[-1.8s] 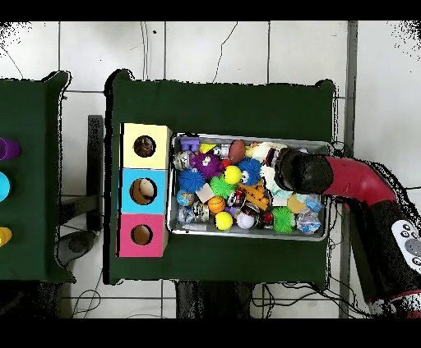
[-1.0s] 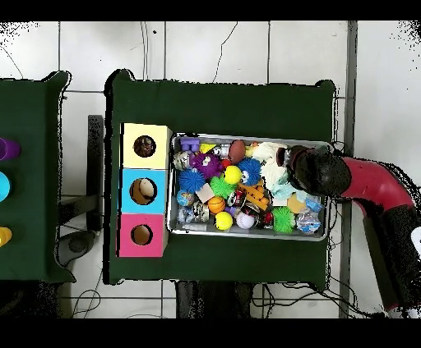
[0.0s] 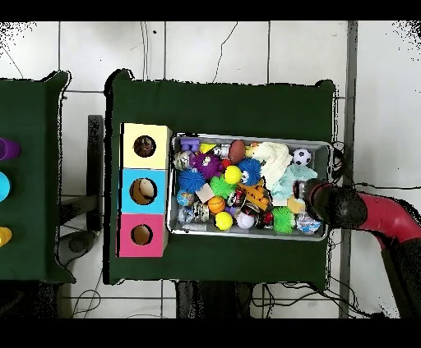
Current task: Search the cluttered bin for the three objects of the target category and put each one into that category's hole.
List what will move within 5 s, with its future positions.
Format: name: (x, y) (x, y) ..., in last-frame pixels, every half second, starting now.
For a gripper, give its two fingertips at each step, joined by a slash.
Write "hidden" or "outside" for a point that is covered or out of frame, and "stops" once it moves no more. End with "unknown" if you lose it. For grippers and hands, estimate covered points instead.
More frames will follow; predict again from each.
mint green cloth: (293, 182) (293, 182) (290, 181) (289, 181) (286, 181) (283, 182) (281, 183) (279, 184) (277, 185) (274, 186) (271, 189)
pale wooden cube: (280, 199) (278, 199) (274, 198) (272, 199) (270, 200) (269, 201) hidden hidden hidden hidden (264, 206)
gripper: (300, 181)/(300, 181) (296, 189)/(296, 189) (282, 181)/(282, 181) (279, 176)/(279, 176) (278, 176)/(278, 176) (272, 178)/(272, 178) (269, 181)/(269, 181) (269, 182)/(269, 182) (266, 185)/(266, 185) (262, 192)/(262, 192) (259, 196)/(259, 196)

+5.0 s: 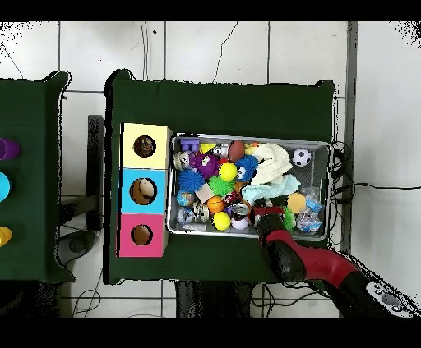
mint green cloth: (271, 189) (270, 191) (268, 193) (267, 195) (265, 197) (264, 200) stops
gripper: (259, 196)/(259, 196) (256, 201)/(256, 201) (254, 204)/(254, 204) (254, 207)/(254, 207) (251, 214)/(251, 214) (251, 217)/(251, 217) (250, 221)/(250, 221) (239, 234)/(239, 234) (227, 249)/(227, 249) (226, 249)/(226, 249) (228, 246)/(228, 246)

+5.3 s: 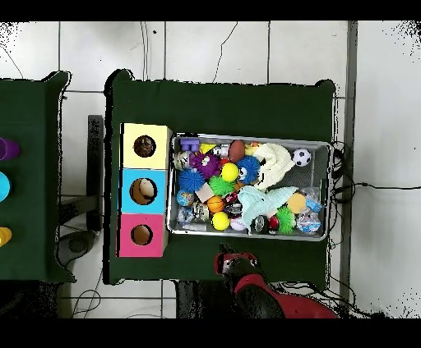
gripper: (228, 244)/(228, 244) (219, 245)/(231, 245) (214, 251)/(226, 250) (217, 249)/(229, 249) (225, 243)/(237, 243) (232, 235)/(244, 235) (240, 228)/(252, 229) (240, 225)/(251, 226) (233, 222)/(244, 223) (238, 219)/(249, 220) (246, 218)/(257, 220)

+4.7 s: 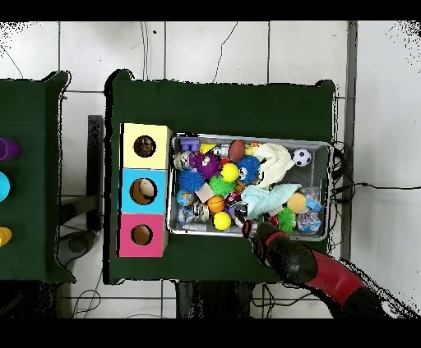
gripper: (243, 217)/(254, 219) (246, 218)/(256, 220) (242, 217)/(253, 219) (237, 217)/(248, 218) (240, 215)/(251, 217) (244, 213)/(255, 214) (247, 203)/(259, 205) (247, 195)/(259, 197) (242, 198)/(253, 200) stops

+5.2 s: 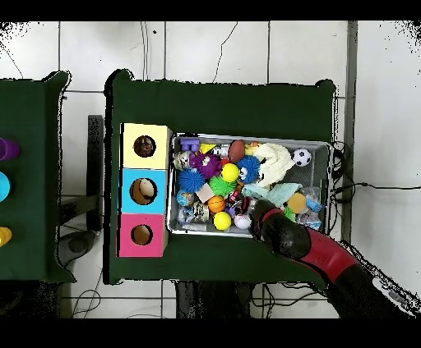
mint green cloth: (269, 198) (269, 197) (269, 197) (270, 197) (277, 198) (279, 201) (277, 205) (278, 207) (283, 212) (284, 214) (283, 218)
gripper: (243, 195)/(254, 197) (243, 194)/(254, 196) (248, 195)/(248, 195) (250, 197)/(250, 197) (268, 208)/(268, 208) (274, 218)/(274, 218) (264, 226)/(264, 226) (272, 230)/(272, 230) (285, 239)/(285, 239) (288, 236)/(288, 236) (289, 239)/(289, 239)

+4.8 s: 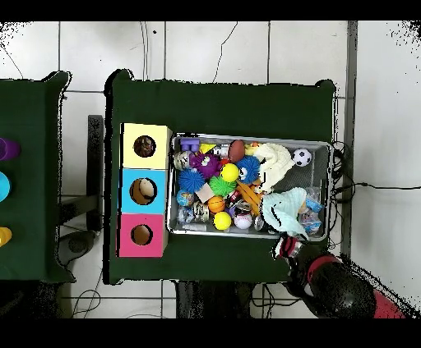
mint green cloth: (285, 215) (281, 221) (284, 225) (286, 227) (289, 234) (294, 236) (299, 234) (307, 232) (312, 227) (300, 217) (292, 209)
gripper: (289, 236)/(289, 236) (289, 244)/(289, 244) (295, 243)/(295, 243) (299, 237)/(299, 237) (304, 239)/(304, 239) (307, 244)/(307, 244) (313, 241)/(313, 241) (321, 239)/(321, 239) (325, 235)/(325, 235) (316, 225)/(319, 226) (296, 222)/(308, 227)

